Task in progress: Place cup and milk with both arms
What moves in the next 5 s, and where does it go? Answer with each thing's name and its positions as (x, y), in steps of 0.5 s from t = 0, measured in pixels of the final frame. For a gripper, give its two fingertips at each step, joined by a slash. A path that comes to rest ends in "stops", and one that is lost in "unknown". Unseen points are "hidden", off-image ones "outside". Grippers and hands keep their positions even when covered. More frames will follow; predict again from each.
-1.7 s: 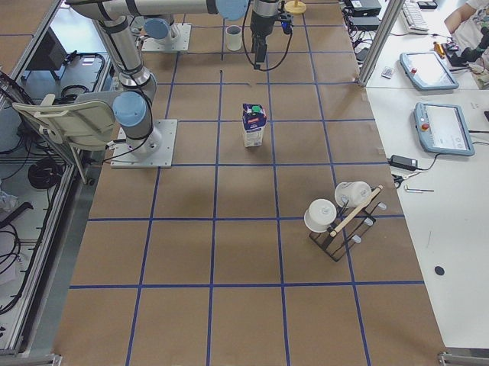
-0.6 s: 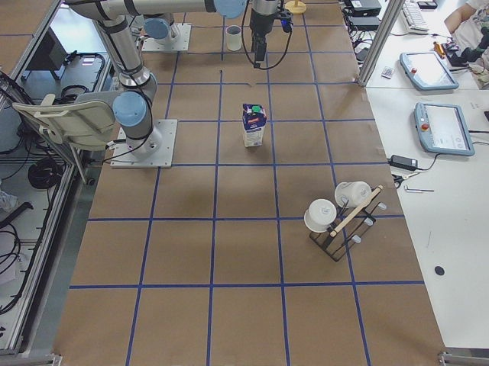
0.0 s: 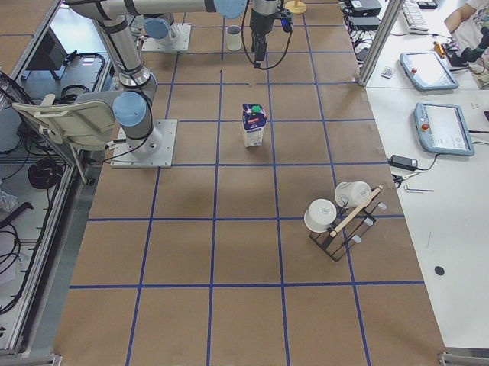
right gripper: (258, 67)/(260, 61) (257, 66)/(260, 60) (257, 65)/(259, 59) (258, 67)/(260, 61) (264, 82)/(267, 76) (266, 96)/(270, 89) (263, 107)/(266, 100) (259, 117)/(262, 110) stops

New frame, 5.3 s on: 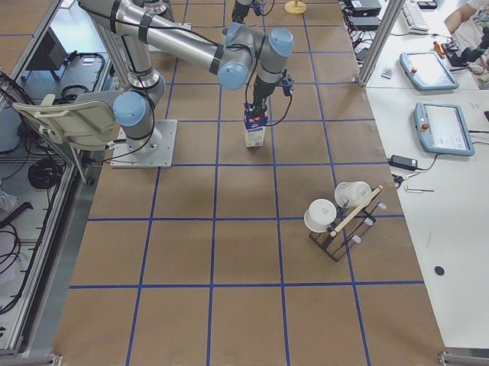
blue and white milk carton: (255, 125) (259, 124) (260, 124) (262, 122) (265, 120) (266, 118) (263, 112) (260, 105) (250, 91) (239, 78) (232, 78)
right gripper: (256, 117)/(259, 110) (260, 115)/(262, 108) (261, 114)/(263, 108) (263, 112)/(265, 105) (266, 110)/(267, 103) (268, 107)/(268, 100) (264, 100)/(265, 93) (261, 93)/(262, 87) (251, 77)/(251, 72) (240, 63)/(240, 58) (232, 63)/(234, 58)
left gripper: (233, 31)/(236, 28) (230, 31)/(233, 28) (231, 30)/(234, 27) (236, 31)/(239, 28) (240, 35)/(243, 31) (243, 39)/(246, 36) (235, 51)/(238, 48) (227, 64)/(230, 59) outside outside outside

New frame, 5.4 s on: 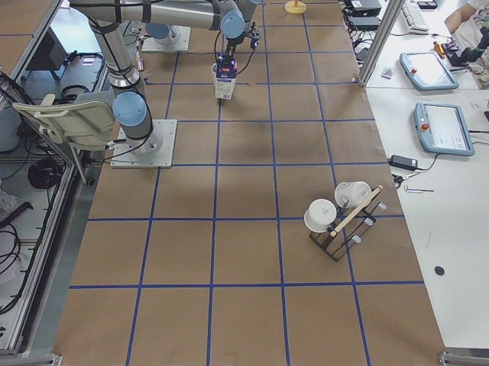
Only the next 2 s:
right gripper: (226, 63)/(228, 58) (230, 63)/(231, 57) (233, 63)/(235, 57) (239, 62)/(241, 56) (258, 59)/(260, 53)

